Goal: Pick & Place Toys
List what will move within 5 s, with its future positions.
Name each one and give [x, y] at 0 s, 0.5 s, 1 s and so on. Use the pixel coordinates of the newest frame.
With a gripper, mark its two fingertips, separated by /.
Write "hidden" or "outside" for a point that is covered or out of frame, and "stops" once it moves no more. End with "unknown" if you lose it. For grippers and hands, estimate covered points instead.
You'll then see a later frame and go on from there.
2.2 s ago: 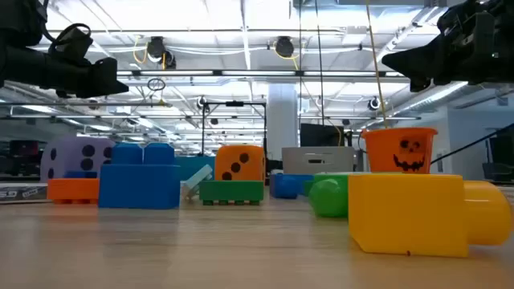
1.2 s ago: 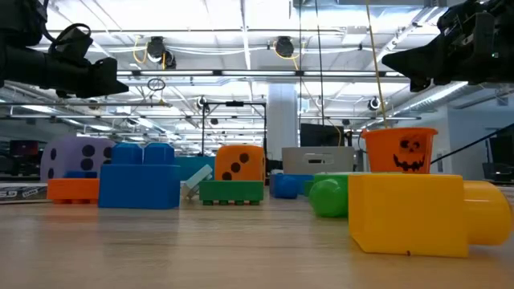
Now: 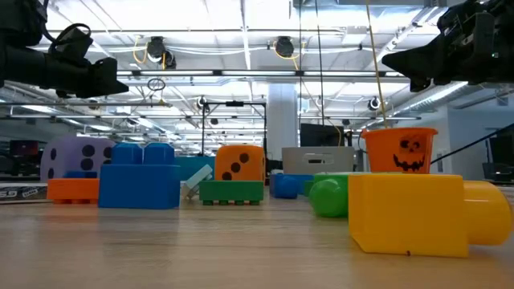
robot's left gripper: [127, 88]/[130, 88] [127, 88]/[130, 88] [127, 88]/[130, 88] [127, 88]/[130, 88] [127, 88]/[130, 87] [129, 87]/[132, 85] [145, 63]/[146, 57] [160, 51]/[159, 38] [169, 62]/[167, 48] [174, 60]/[173, 48] [175, 62]/[173, 50]
robot's right gripper: [382, 72]/[382, 72] [382, 72]/[382, 72] [387, 23]/[387, 23] outside [315, 18]/[315, 18] [313, 23]/[313, 23] [312, 22]/[312, 22] outside/[310, 6] [362, 75]/[359, 81] [433, 132]/[440, 130] [464, 170]/[474, 166]

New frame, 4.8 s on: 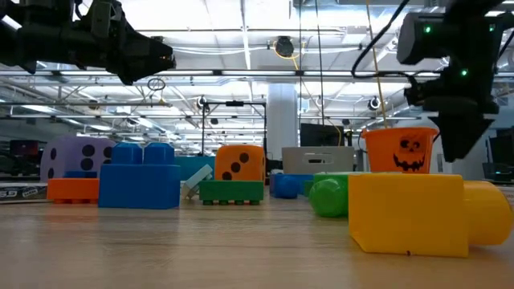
small dark green brick: hidden hidden hidden hidden [377, 144] [324, 65] [304, 38] [304, 27] [307, 14] [305, 7] [303, 10]
robot's left gripper: [175, 62]/[173, 50] [175, 63]/[173, 50] [175, 63]/[173, 50] [175, 63]/[173, 50] [174, 64]/[174, 52] [217, 48]/[219, 47] [281, 31]/[286, 36] [300, 8]/[306, 16] [302, 1]/[307, 9] stops
robot's right gripper: [456, 161]/[467, 157] [465, 178]/[476, 175] [470, 188]/[480, 185] [460, 186]/[465, 185] [356, 129]/[359, 139] [314, 42]/[312, 57] [305, 29]/[300, 45] [304, 17]/[299, 34] [308, 3]/[301, 21] outside/[297, 14] [300, 3]/[294, 21]

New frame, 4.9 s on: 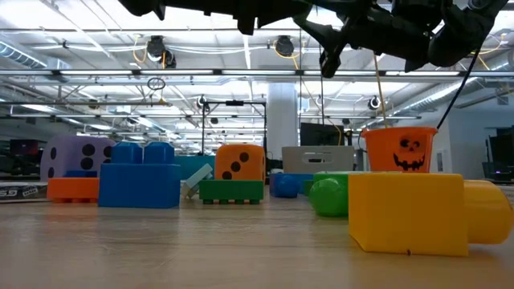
small dark green brick: [303, 10] [302, 11] [261, 9] [207, 40] [207, 96] [202, 132] hidden hidden hidden hidden hidden
robot's left gripper: [302, 1]/[306, 6] [301, 1]/[305, 7] outside [211, 38]/[213, 41] [209, 93]/[211, 95] [204, 131]/[205, 133] [165, 142]/[167, 142] [158, 152]/[160, 152] [157, 160]/[159, 161] stops
robot's right gripper: [301, 4]/[294, 21] outside/[293, 21] outside/[295, 24] [299, 21]/[293, 44] [298, 55]/[294, 74] [301, 70]/[298, 87] [303, 77]/[300, 92] [304, 79]/[301, 94] stops

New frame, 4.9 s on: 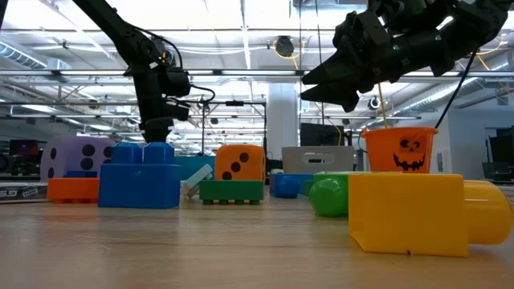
robot's left gripper: [160, 159]/[162, 160] [158, 171]/[160, 172] [158, 176]/[160, 179] [166, 139]/[169, 141] [173, 64]/[174, 60] [179, 77]/[177, 66] [189, 62]/[182, 48] [178, 49]/[174, 37] [199, 50]/[196, 39] [206, 29]/[205, 13] [208, 33]/[207, 18]
robot's right gripper: [302, 81]/[301, 96] [302, 81]/[301, 96] [302, 83]/[302, 97] [302, 83]/[301, 97] [301, 80]/[300, 93] [298, 69]/[297, 84] [298, 69]/[297, 84] [301, 66]/[297, 85] [320, 88]/[313, 96] [344, 41]/[335, 47] [342, 45]/[333, 43]

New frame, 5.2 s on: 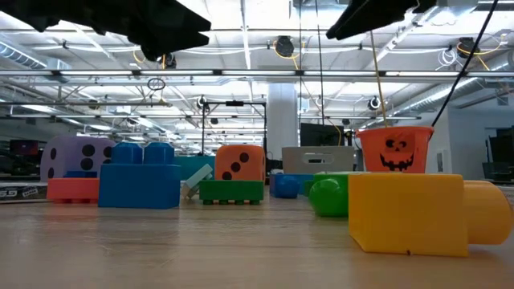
large bright green block: hidden hidden hidden hidden hidden [370, 167] [339, 100] [318, 47] [311, 13] [310, 3] [310, 3]
robot's left gripper: [210, 39]/[211, 25] [214, 47]/[215, 35] [213, 52]/[213, 38] [212, 56]/[212, 43] [212, 56]/[212, 42] [212, 57]/[212, 43] [214, 45]/[215, 31] [227, 2]/outside outside outside outside
robot's right gripper: [337, 40]/[329, 40] [372, 127]/[352, 121] [365, 169]/[360, 165] [378, 186]/[374, 182] [380, 186]/[378, 185] [378, 184]/[378, 184] [336, 125]/[336, 127] [300, 34]/[300, 37] [298, 23]/[297, 26] [299, 17]/[298, 22] [298, 17]/[297, 22]

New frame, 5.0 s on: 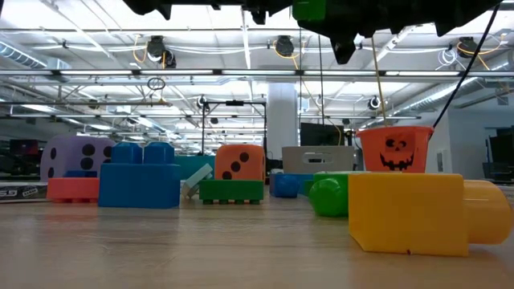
large bright green block: [310, 3] [307, 5] [274, 14] [210, 41] [164, 86] [140, 112] [127, 129] hidden hidden hidden hidden
robot's left gripper: outside outside outside [225, 39]/[225, 36] [173, 90]/[175, 90] [149, 116]/[151, 116] [137, 138]/[139, 140] [136, 163]/[136, 166] [137, 169]/[136, 172] [140, 167]/[139, 172] [147, 159]/[147, 165]
robot's right gripper: [298, 17]/[297, 22] [301, 8]/[298, 20] [311, 5]/[304, 25] [316, 22]/[309, 40] [319, 31]/[312, 48] [321, 38]/[315, 55] [321, 39]/[315, 55] [319, 41]/[314, 56] [327, 65]/[322, 78] stops

